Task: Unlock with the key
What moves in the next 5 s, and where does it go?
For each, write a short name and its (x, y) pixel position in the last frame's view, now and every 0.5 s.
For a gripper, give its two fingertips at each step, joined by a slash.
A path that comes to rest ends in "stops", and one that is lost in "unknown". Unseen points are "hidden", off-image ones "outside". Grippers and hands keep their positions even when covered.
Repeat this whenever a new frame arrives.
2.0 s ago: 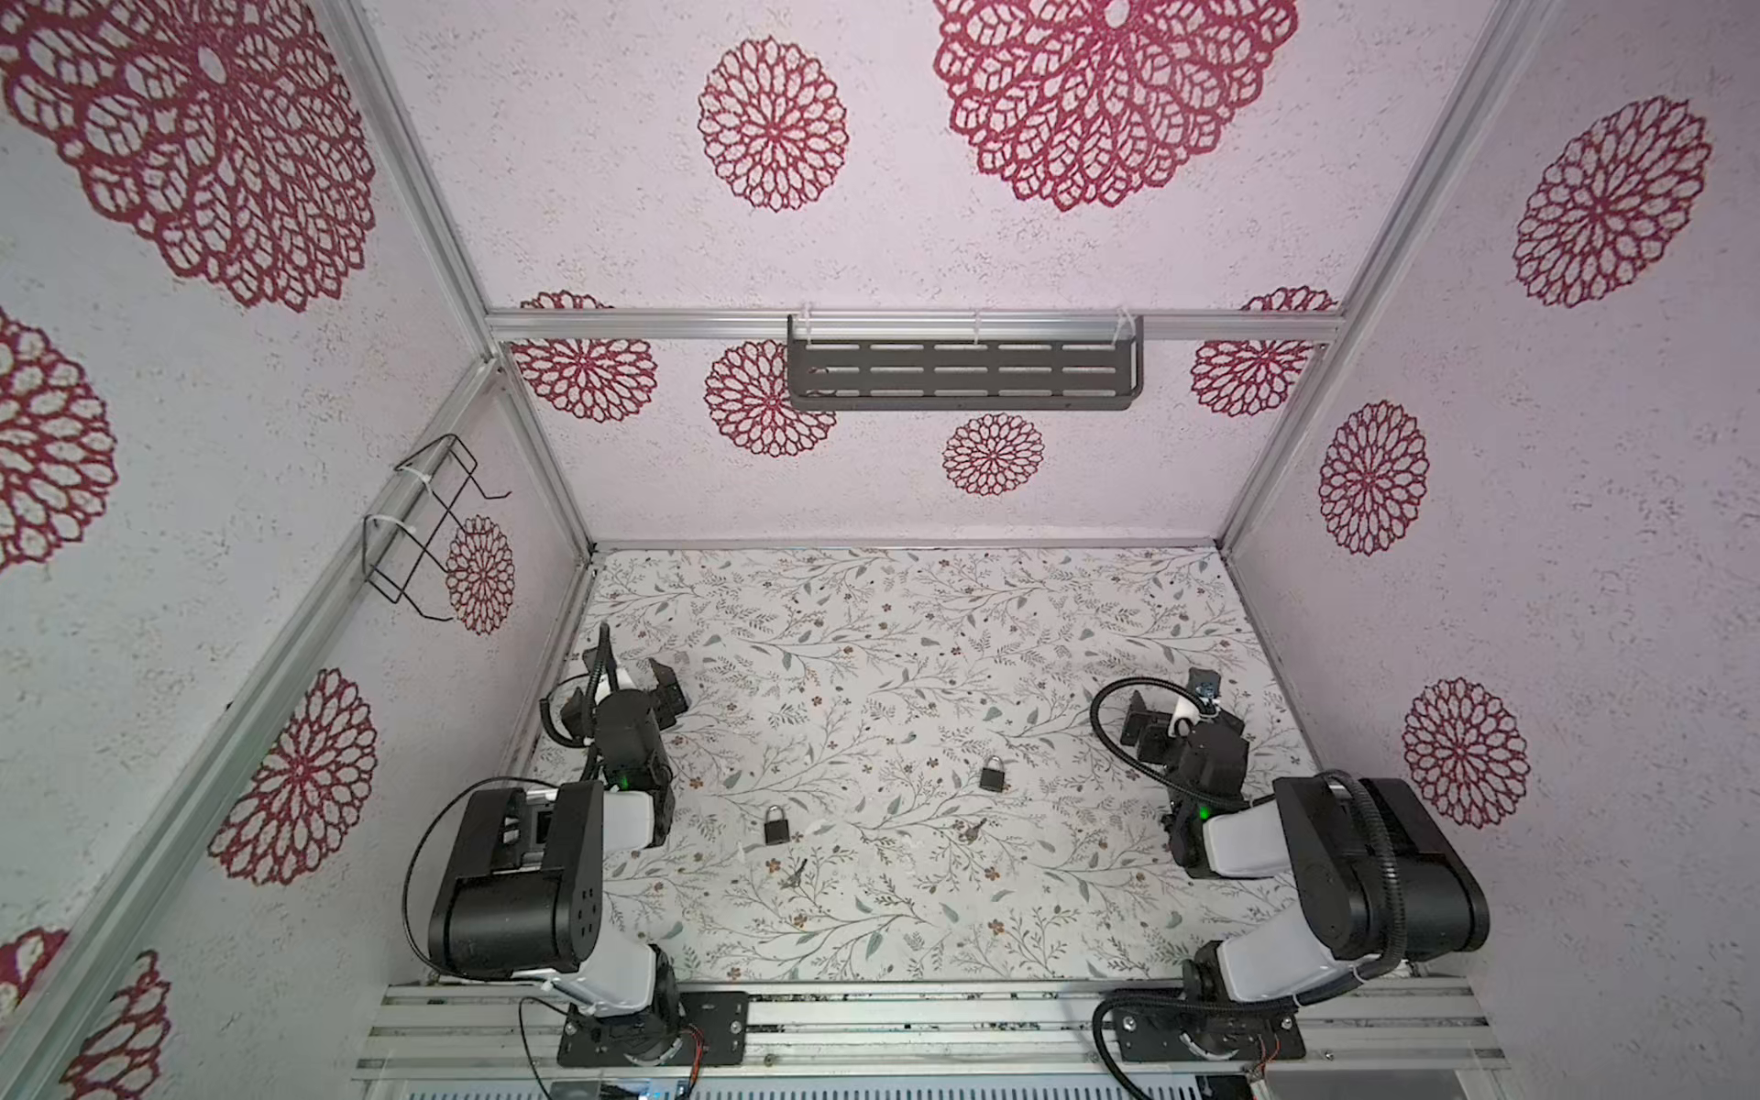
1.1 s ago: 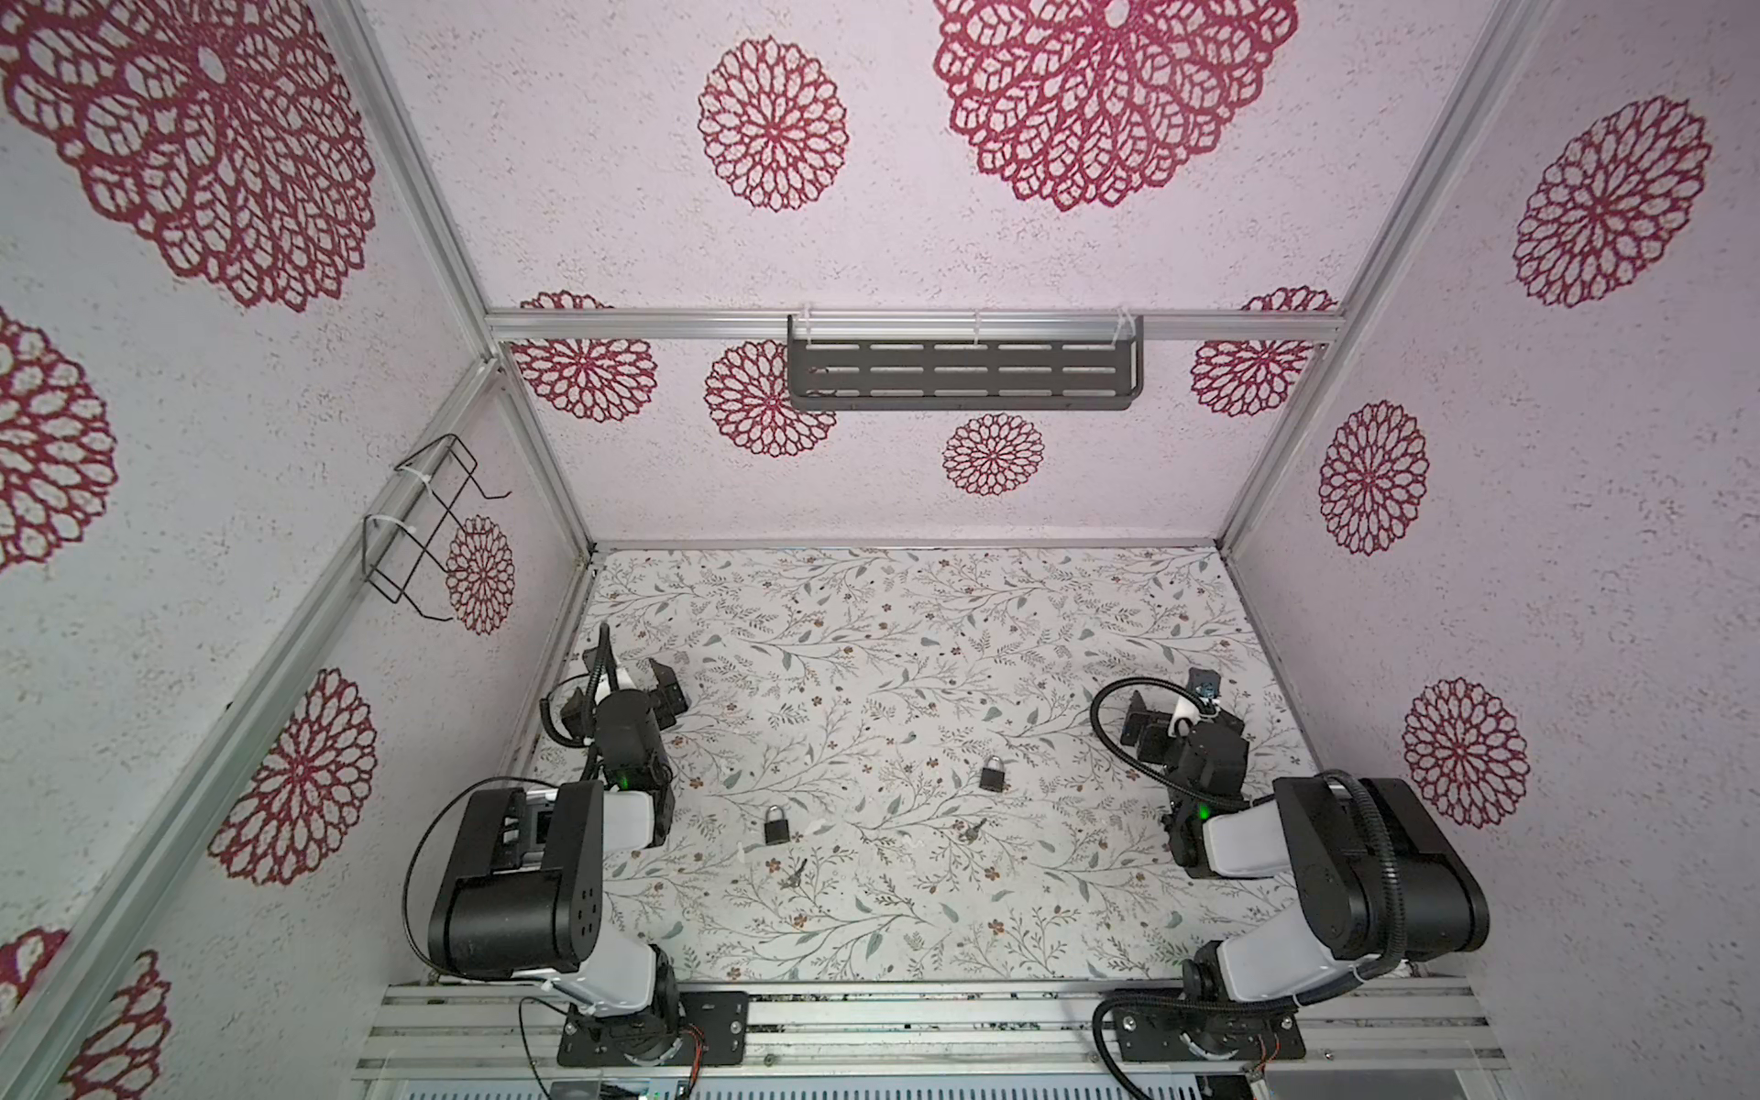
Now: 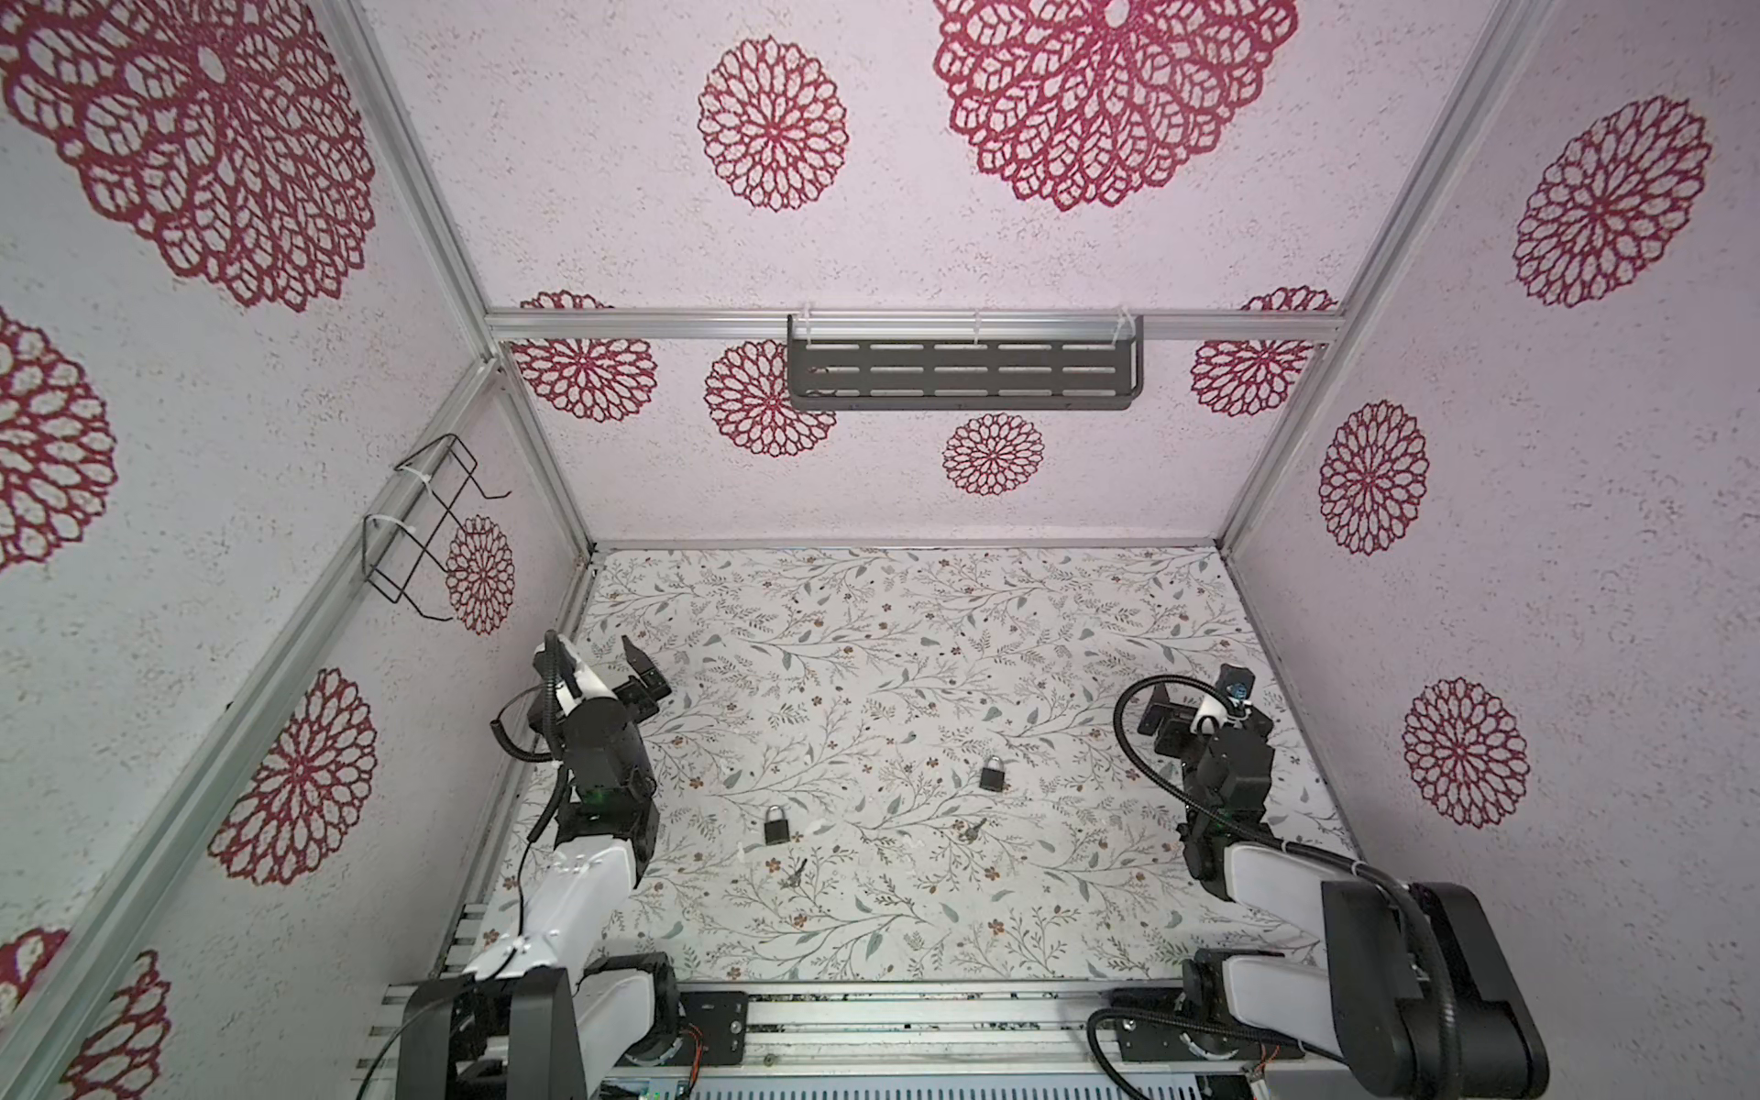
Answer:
robot's left gripper: (554, 681)/(627, 642) (570, 698)/(622, 648) (623, 699)/(668, 654) (702, 711)/(758, 681) (766, 746)/(828, 731) (807, 761)/(871, 754) (812, 759)/(875, 747) stops
robot's right gripper: (1159, 681)/(1233, 696) (1181, 667)/(1244, 701) (1168, 672)/(1225, 714) (1064, 723)/(1127, 746) (993, 782)/(1053, 788) (972, 819)/(1027, 824) (955, 820)/(1013, 825) (959, 830)/(1021, 830) (981, 843)/(1042, 837) (967, 845)/(1008, 845) (975, 847)/(996, 849)

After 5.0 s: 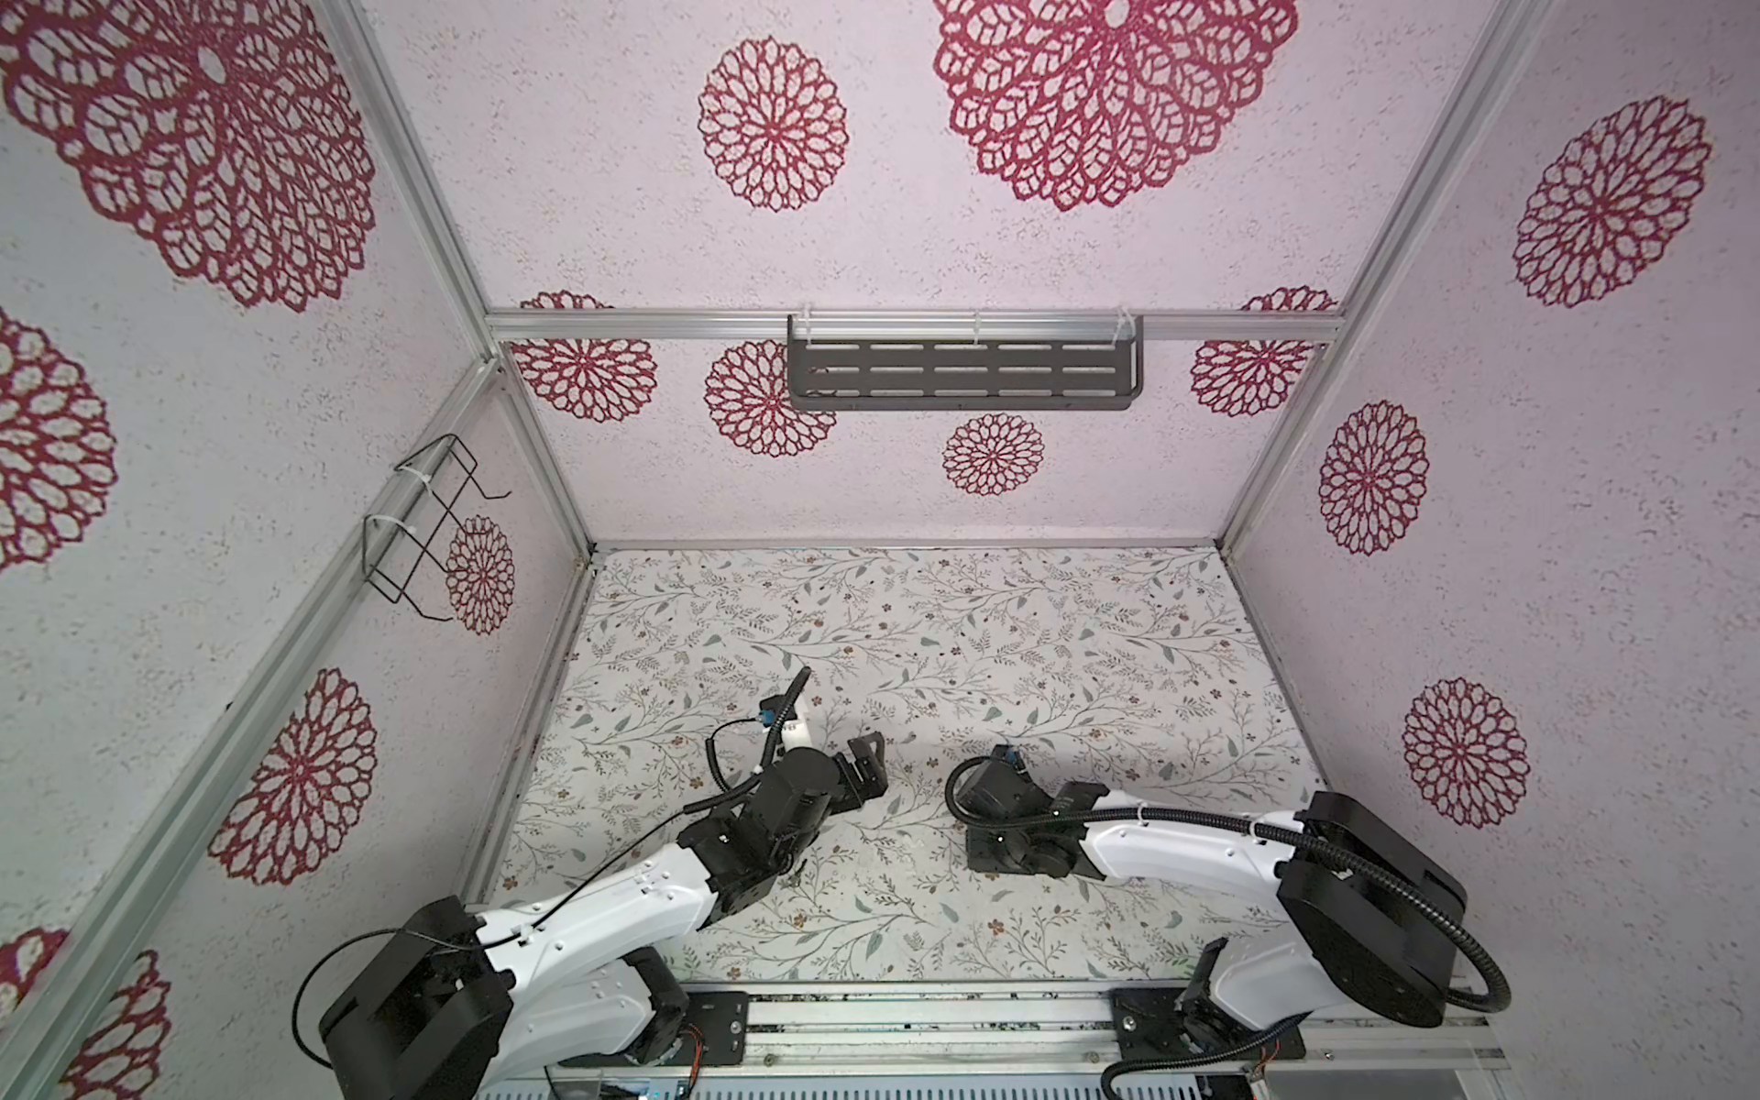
small key: hidden hidden hidden hidden hidden (949, 767) (949, 765) (949, 767) (951, 746) (956, 721) (955, 705)
robot's left gripper: (819, 759)/(880, 739) (819, 760)/(881, 741) (827, 759)/(886, 738) (847, 754)/(897, 725) (893, 737)/(931, 722) (946, 736)/(963, 733) (957, 739)/(960, 738) (958, 737)/(960, 737) (945, 691)/(947, 692) (959, 673)/(961, 674) (963, 675)/(964, 676)
robot's right gripper: (975, 847)/(996, 849) (976, 841)/(986, 842) (989, 843)/(991, 843) (977, 803)/(979, 803) (960, 784)/(961, 783) (953, 777)/(954, 776) (953, 774)/(955, 773) (950, 777)/(966, 764) (952, 761)/(976, 744) (958, 731)/(967, 722) (956, 716)/(960, 711)

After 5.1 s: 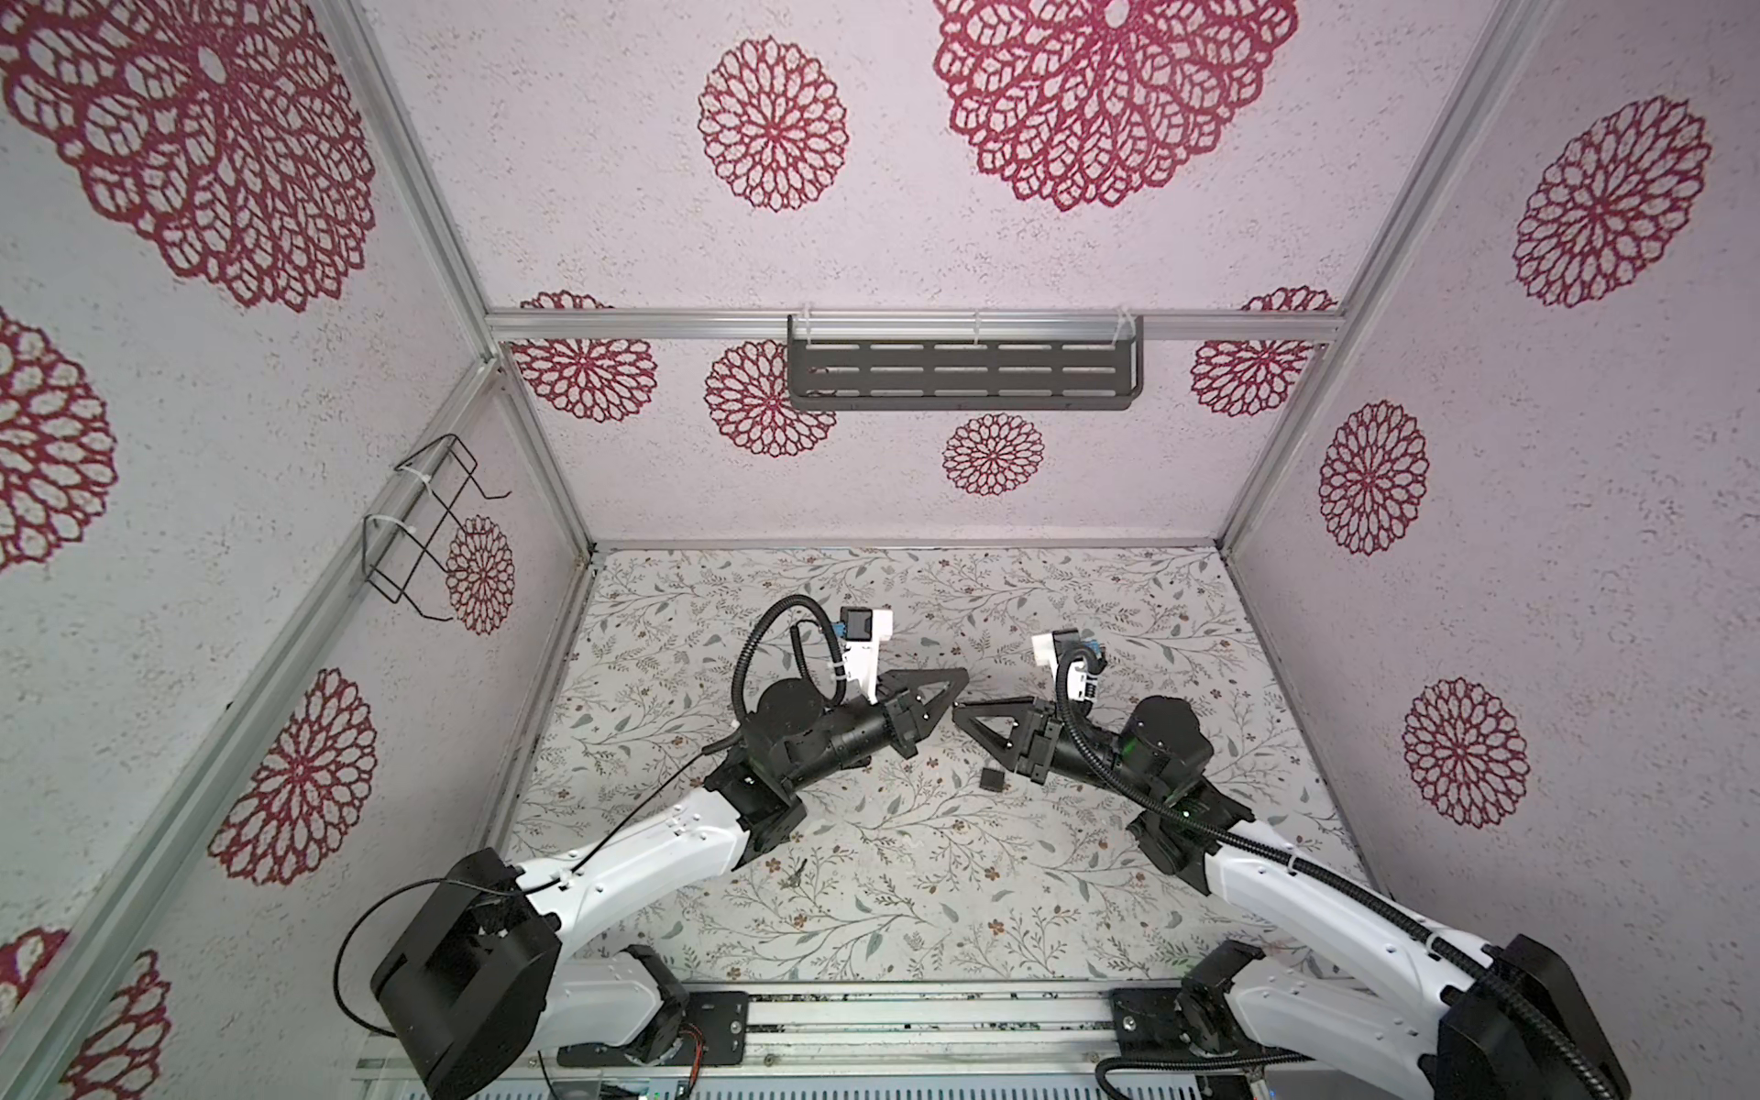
small key: (954, 701) (955, 704) (957, 702) (957, 700) (957, 705) (956, 709) (954, 708) (968, 710) (1004, 744) (1044, 795) (1051, 806)
robot's left gripper: (963, 675)/(964, 676) (963, 673)/(965, 674) (965, 673)/(966, 674) (966, 676)/(968, 677) (965, 677)/(966, 678) (964, 677)/(966, 677) (965, 678)/(967, 679) (956, 668)/(976, 677) (922, 673)/(959, 670) (939, 739)/(981, 741) (966, 771)/(1006, 778)
robot's right gripper: (954, 714)/(958, 710) (956, 718)/(958, 715) (957, 713)/(957, 711) (957, 709)/(957, 708) (956, 716)/(957, 713) (957, 719)/(957, 717) (956, 716)/(956, 715) (964, 717)/(964, 717) (1011, 747)/(1012, 747) (1048, 810)/(1049, 810) (1056, 822)/(1057, 822)

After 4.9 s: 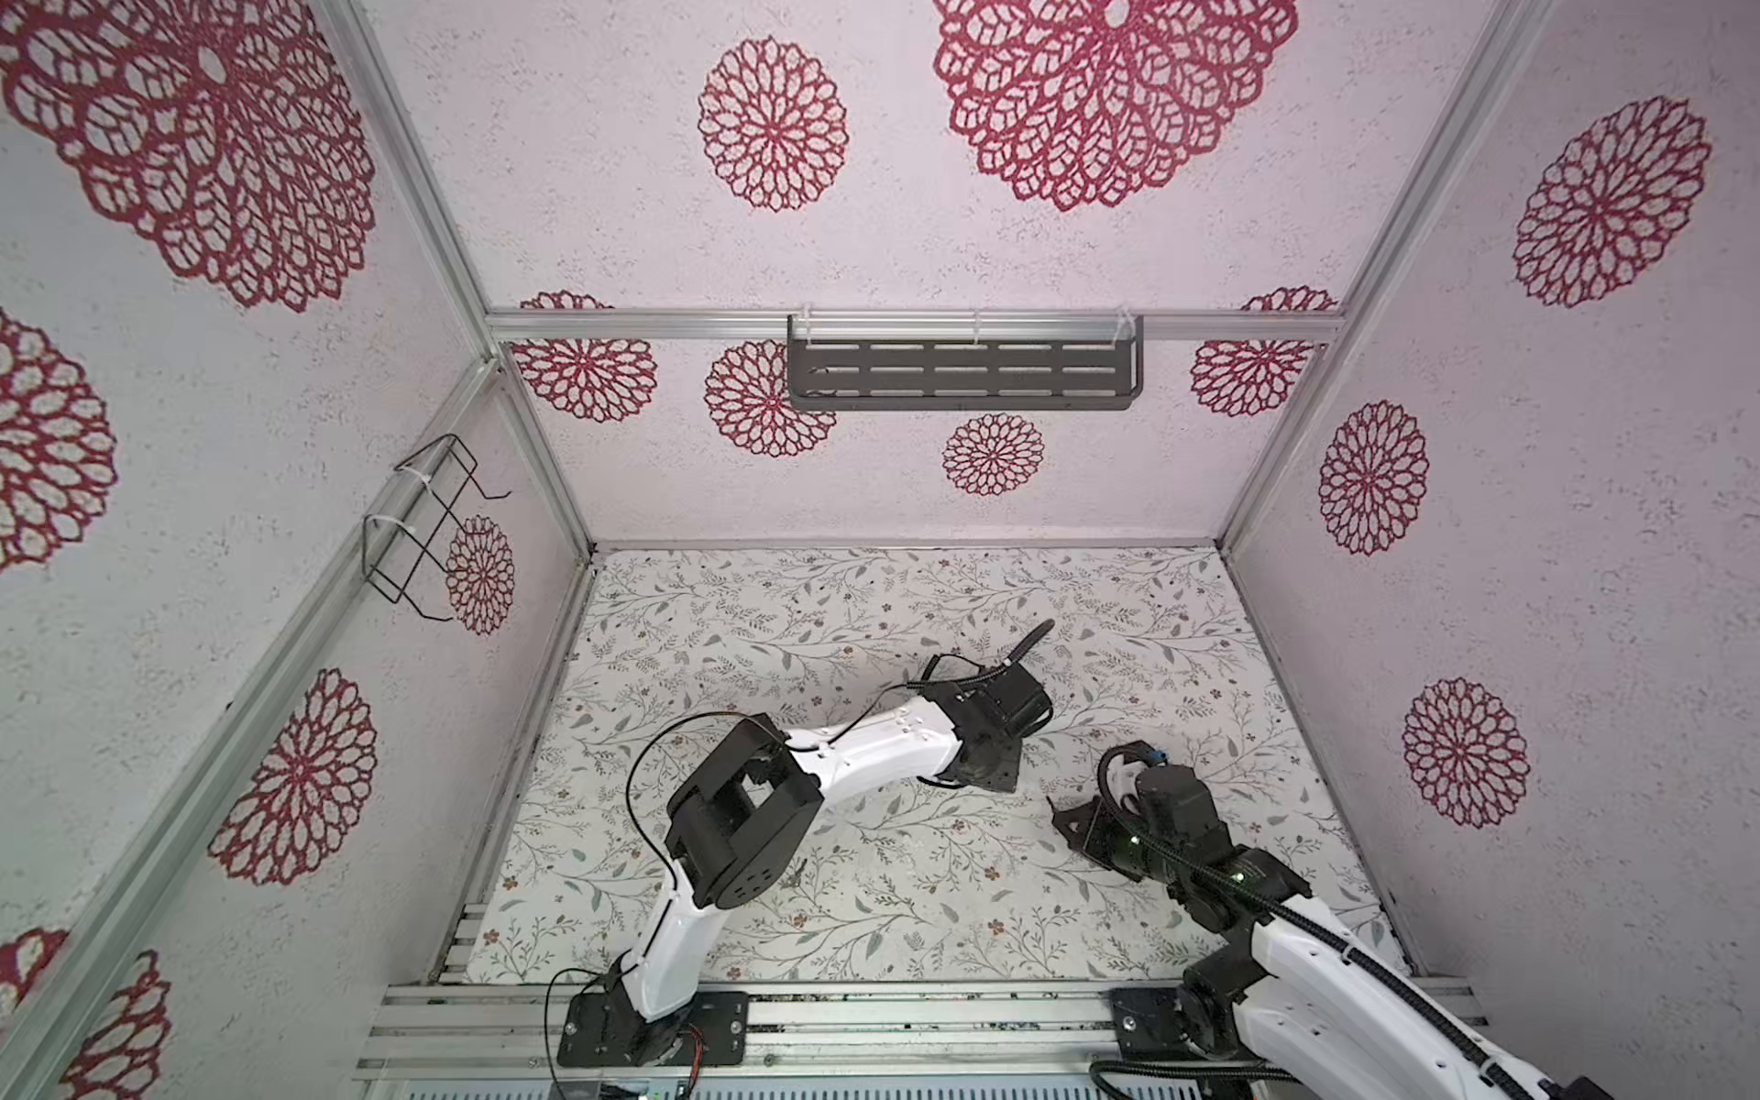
small key: (1051, 806) (1051, 806) (1051, 804) (1049, 803) (1040, 796) (1021, 783) (982, 768) (943, 752) (930, 740) stops
robot's left gripper: (965, 764)/(1005, 771) (971, 771)/(1010, 781) (969, 773)/(1003, 783) (972, 773)/(1002, 782) (973, 771)/(996, 777) (937, 723)/(961, 719) (913, 709)/(935, 698) stops
robot's right gripper: (1055, 821)/(1056, 822) (1056, 822)/(1057, 822) (1056, 817)/(1056, 818) (1054, 817)/(1055, 818) (1051, 813)/(1052, 814) (1024, 802)/(1025, 802) (965, 783)/(967, 783) (934, 758)/(935, 758) (931, 743)/(932, 743) stops

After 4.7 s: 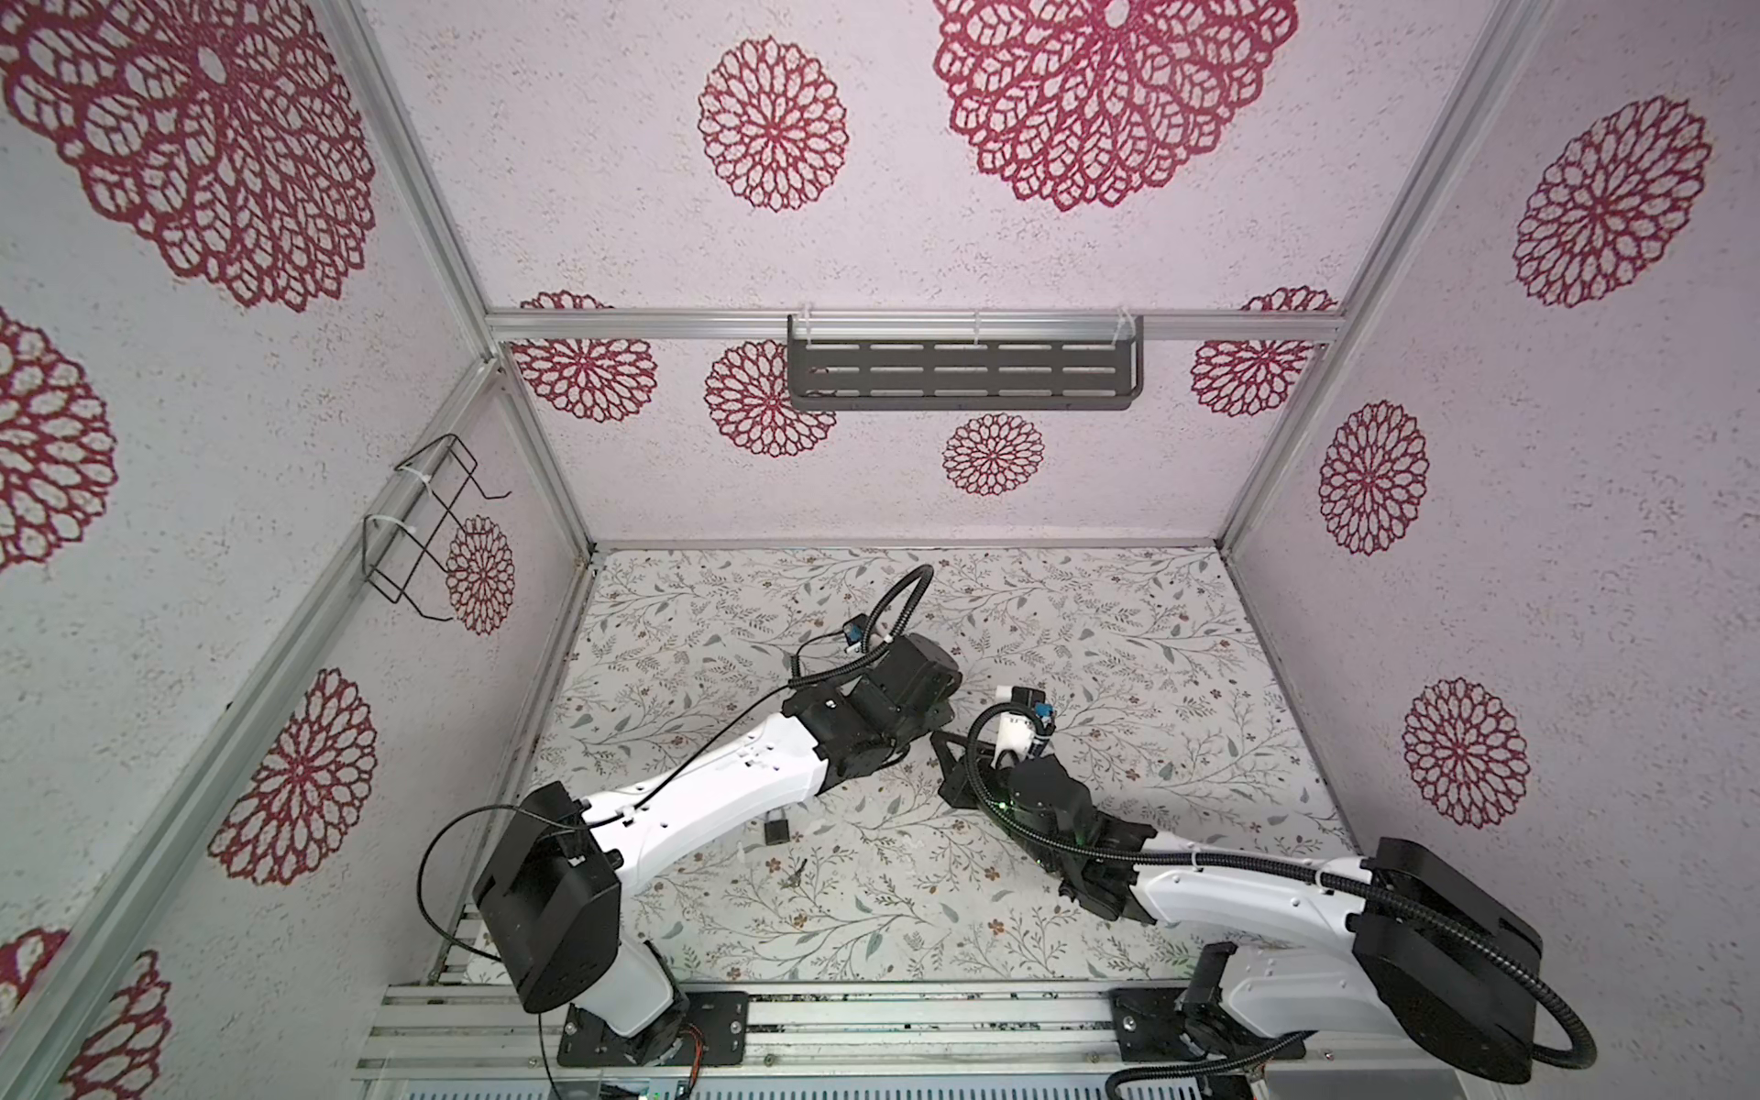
small key: (929, 729) (928, 727) (927, 726) (928, 721) (926, 717) (922, 720) (919, 720) (917, 716) (913, 713) (909, 706) (911, 689)
robot's right gripper: (933, 737)/(934, 737) (936, 732)/(937, 732) (930, 731)/(931, 731) (927, 725)/(928, 725) (925, 718)/(927, 718) (922, 727)/(934, 725) (919, 720)/(927, 720) (911, 716)/(916, 716) (909, 714)/(910, 714) (902, 712)/(903, 712) (909, 695)/(910, 695)

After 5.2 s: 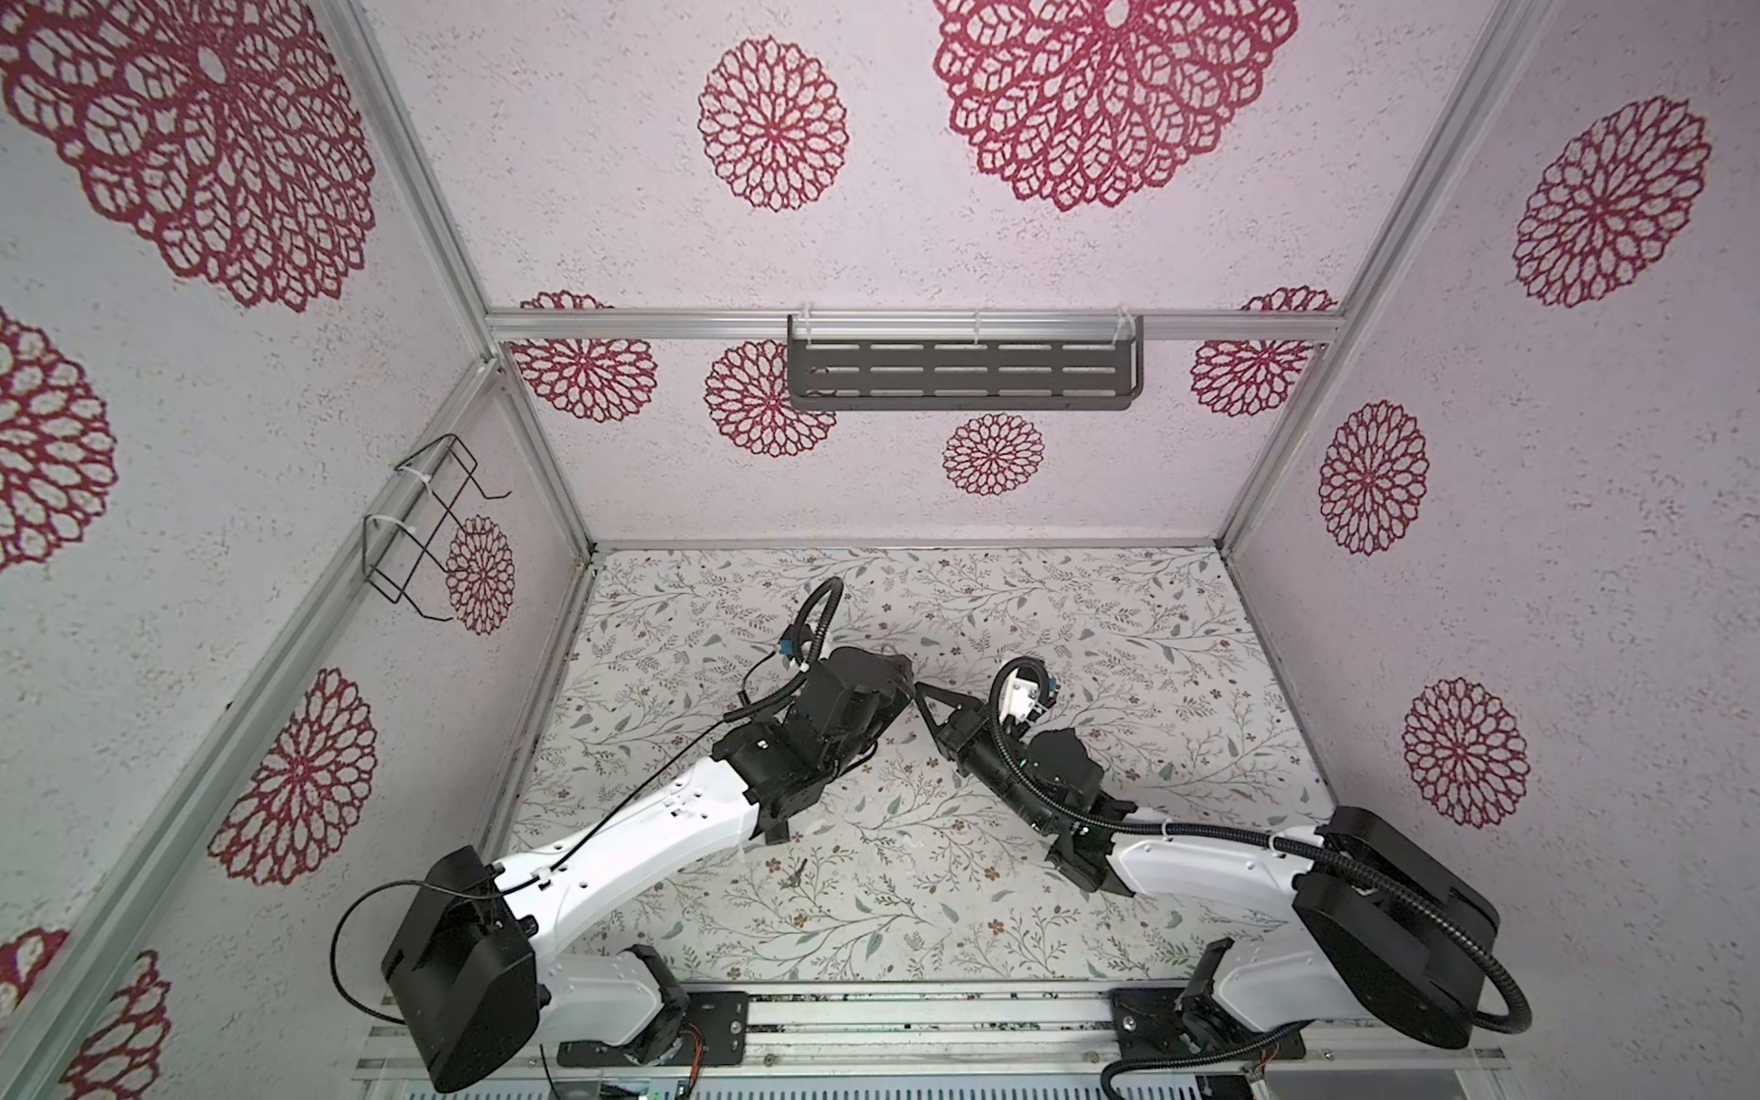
small key: (913, 682) (910, 674) (905, 682) (897, 687) (894, 715) (903, 720) (907, 715) stops
small black padlock: hidden hidden hidden (872, 693) (885, 731) (895, 729) stops
robot's left gripper: (897, 683)/(911, 665) (894, 673)/(908, 656) (884, 680)/(902, 665) (852, 698)/(877, 698) (871, 732)/(893, 744) (885, 726)/(906, 741) stops
robot's right gripper: (911, 689)/(911, 690) (911, 681)/(911, 681) (905, 689)/(912, 696) (915, 691)/(941, 695) (905, 705)/(944, 701) (895, 694)/(941, 686) (901, 688)/(950, 681) (907, 689)/(957, 679) (918, 696)/(967, 684) (924, 710)/(969, 694) (935, 713)/(980, 698)

